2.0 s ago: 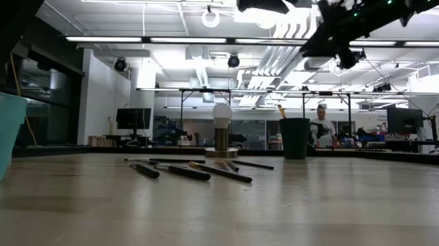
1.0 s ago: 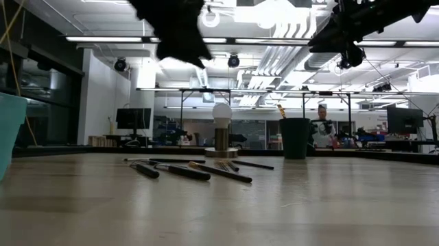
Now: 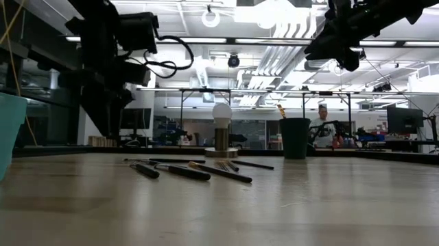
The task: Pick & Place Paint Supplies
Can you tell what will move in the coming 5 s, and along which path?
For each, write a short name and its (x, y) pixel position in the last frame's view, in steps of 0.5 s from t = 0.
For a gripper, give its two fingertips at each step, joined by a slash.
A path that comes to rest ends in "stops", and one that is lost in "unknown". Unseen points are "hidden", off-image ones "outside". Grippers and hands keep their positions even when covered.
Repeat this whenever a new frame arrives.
long thin black paintbrush: (165, 161) (165, 161) (165, 161) (165, 161) (168, 153) (189, 117) (213, 76) (212, 70) stops
robot's left gripper: (117, 135)/(108, 135) (127, 153)/(117, 155) (128, 159)/(120, 160) (126, 159)/(125, 159) (124, 158)/(124, 158) (150, 120)/(150, 120) (182, 74)/(182, 74) (177, 75)/(177, 75) stops
robot's right gripper: (304, 53)/(306, 58) (304, 54)/(305, 59) (304, 54)/(305, 59) (304, 54)/(305, 59) (303, 54)/(305, 59) (299, 41)/(300, 46) (282, 14)/(282, 22) (233, 30)/(236, 34) (217, 72)/(221, 65) (200, 75)/(204, 65) (204, 77)/(205, 74)

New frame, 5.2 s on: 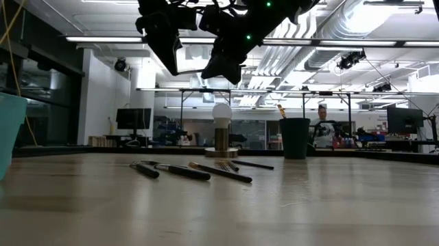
long thin black paintbrush: (210, 70) (213, 68) (252, 71) (287, 76) (296, 95) (292, 107) (289, 109) (289, 110) (289, 115) (288, 120) (288, 120)
robot's left gripper: (175, 75)/(175, 75) (176, 75)/(175, 74) (176, 60)/(175, 60) (182, 55)/(182, 54) (189, 53)/(189, 51) stops
robot's right gripper: (203, 76)/(204, 75) (205, 75)/(205, 74) (236, 75)/(236, 75) (276, 77)/(276, 77) (286, 91)/(286, 92) (282, 106)/(282, 106) (281, 105)/(282, 105) (281, 105)/(282, 106) (280, 105)/(283, 106) (280, 97)/(283, 98) (278, 86)/(281, 87)

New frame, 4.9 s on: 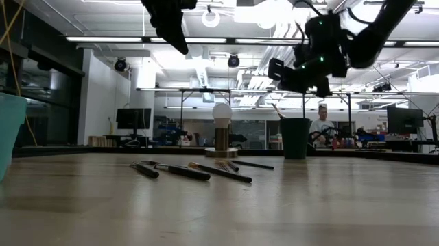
long thin black paintbrush: (288, 120) (288, 120) (288, 120) (288, 120) (289, 122) (292, 131) (290, 131) stops
robot's left gripper: (186, 54)/(187, 53) (186, 54)/(187, 53) (186, 54)/(187, 52) (187, 54)/(187, 52) (186, 54)/(187, 53) (186, 54)/(187, 53) (182, 56)/(183, 55) (180, 52)/(180, 51) (165, 40)/(164, 39) (151, 28)/(150, 27) (147, 30)/(145, 28)
robot's right gripper: (279, 86)/(281, 87) (286, 81)/(287, 81) (301, 102)/(301, 102) (294, 113)/(294, 113) (294, 121)/(295, 121) (297, 122)/(297, 122) (294, 85)/(294, 85) (265, 44)/(265, 44) (233, 82)/(234, 83) (223, 127)/(236, 133) (222, 143)/(234, 145)

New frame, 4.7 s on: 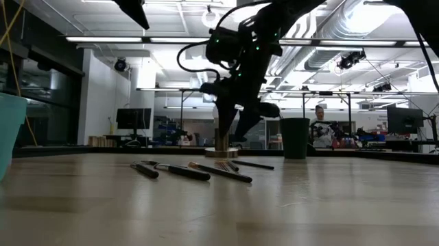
thin black paintbrush: (252, 165) (252, 165) (252, 165) (252, 165) (255, 163) (264, 160) (264, 129) (270, 102) (283, 89) (289, 101) (289, 118)
robot's left gripper: (148, 29)/(147, 27) (144, 31)/(143, 29) (144, 16)/(142, 13) (136, 1)/outside (135, 0)/outside (135, 0)/outside (136, 0)/outside (136, 0)/outside (137, 3)/outside stops
robot's right gripper: (222, 137)/(235, 141) (221, 152)/(234, 154) (220, 153)/(233, 153) (223, 166)/(237, 165) (228, 167)/(234, 167) (229, 166)/(229, 166) (226, 117)/(226, 117) (253, 60)/(253, 60) (279, 58)/(279, 58) (285, 80)/(285, 80) (282, 84)/(282, 84)

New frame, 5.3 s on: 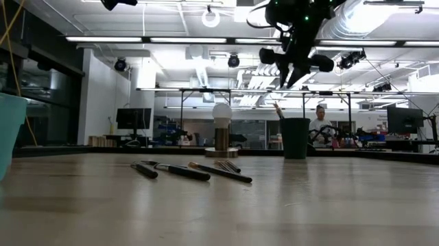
small black paintbrush with gold ferrule: (233, 166) (233, 166) (233, 166) (233, 166) (233, 166) (233, 166) (232, 166) (231, 166) (234, 165) (239, 161) (237, 141)
robot's right gripper: (282, 86)/(287, 87) (250, 75)/(259, 81) (221, 70)/(229, 79) (211, 65)/(220, 75) (224, 90)/(237, 96) (229, 146)/(243, 148) (227, 154)/(241, 156) (235, 163)/(247, 164) (237, 164)/(244, 164) (239, 164)/(241, 165) (238, 152)/(238, 152)

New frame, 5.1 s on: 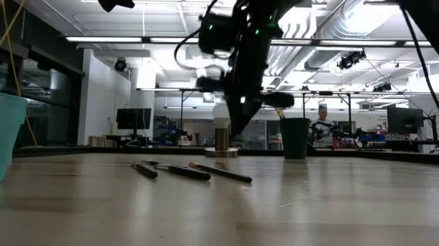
small black paintbrush with gold ferrule: (236, 137) (272, 86) (288, 90) (290, 102) (289, 117) (287, 128) stops
black paintbrush with dark bristles: (163, 165) (163, 165) (163, 165) (163, 165) (163, 165) (163, 165) (163, 165) (163, 165) (163, 165) (168, 165) (179, 166)
robot's left gripper: (135, 6)/(133, 1) (135, 6)/(133, 2) (135, 6)/(133, 1) (135, 6)/(133, 2) (135, 6)/(133, 1) (144, 24)/(144, 19) (142, 61)/(140, 56) (142, 116)/(135, 113) (145, 143)/(131, 141) (145, 162)/(126, 161) (140, 169)/(120, 168)
robot's right gripper: (237, 139)/(237, 139) (272, 73)/(272, 73) (291, 67)/(291, 67) (294, 80)/(294, 80) (290, 87)/(295, 85) (291, 79)/(302, 77) (314, 48)/(323, 47) (326, 33)/(334, 33) stops

